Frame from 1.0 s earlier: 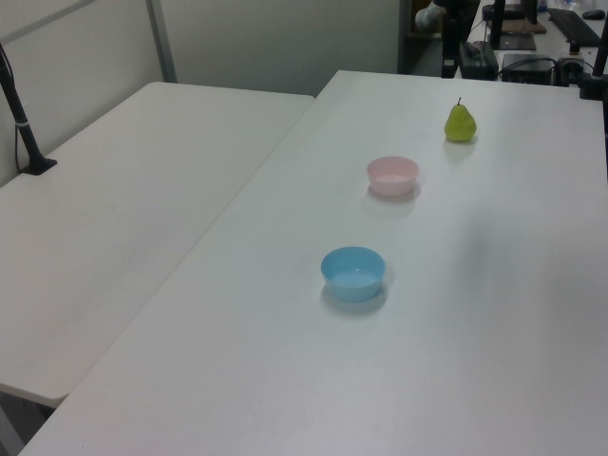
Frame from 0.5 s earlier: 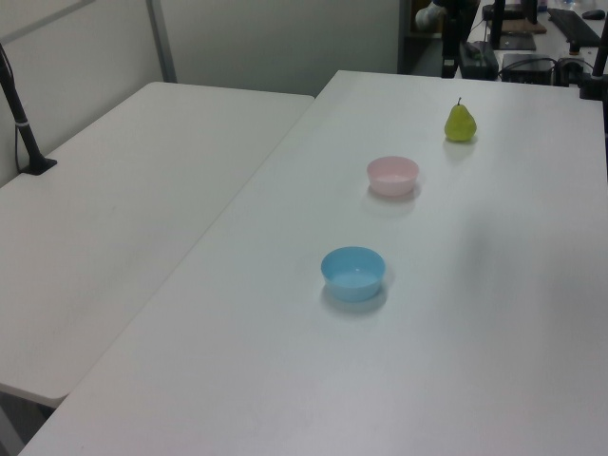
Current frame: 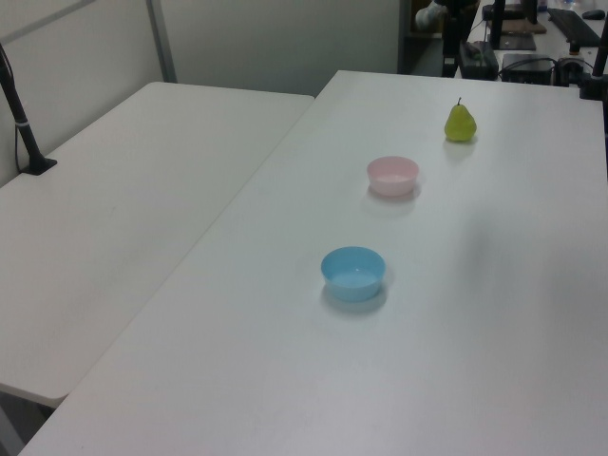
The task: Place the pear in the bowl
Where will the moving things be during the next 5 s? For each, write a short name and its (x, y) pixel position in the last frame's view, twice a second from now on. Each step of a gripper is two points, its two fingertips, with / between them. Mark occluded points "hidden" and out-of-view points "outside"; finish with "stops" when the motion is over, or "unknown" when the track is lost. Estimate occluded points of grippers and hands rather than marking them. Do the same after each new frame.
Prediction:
green pear: (460, 124) (460, 124) (460, 124) (460, 124) (460, 124) (460, 124) (460, 124) (460, 124) (461, 124) (460, 103) (457, 66)
black robot gripper: (448, 76)/(456, 62) (460, 68)/(466, 55) (469, 66)/(472, 54) (467, 81)/(469, 70) (460, 102)/(464, 90) (460, 112)/(464, 99) (459, 121)/(463, 109) (459, 123)/(463, 114) (460, 124)/(463, 116) (460, 104)/(462, 96) (457, 67)/(461, 60)

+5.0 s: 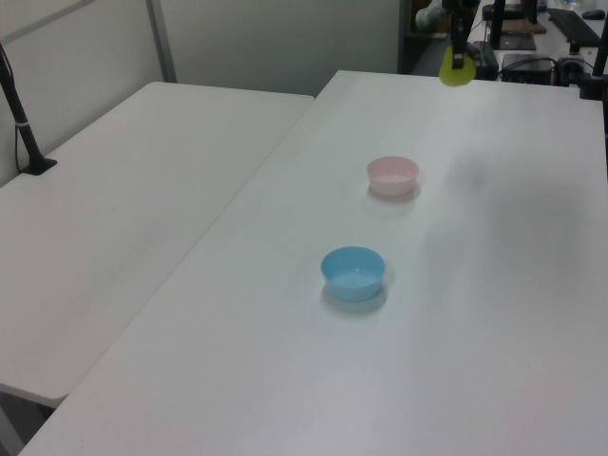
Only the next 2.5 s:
green pear: (457, 66) (444, 60) (414, 105) (394, 149) (392, 169) (392, 170)
black robot gripper: (457, 67)/(461, 60) (446, 61)/(450, 53) (414, 107)/(419, 98) (393, 150)/(398, 141) (389, 169)/(395, 157) (386, 167)/(395, 151)

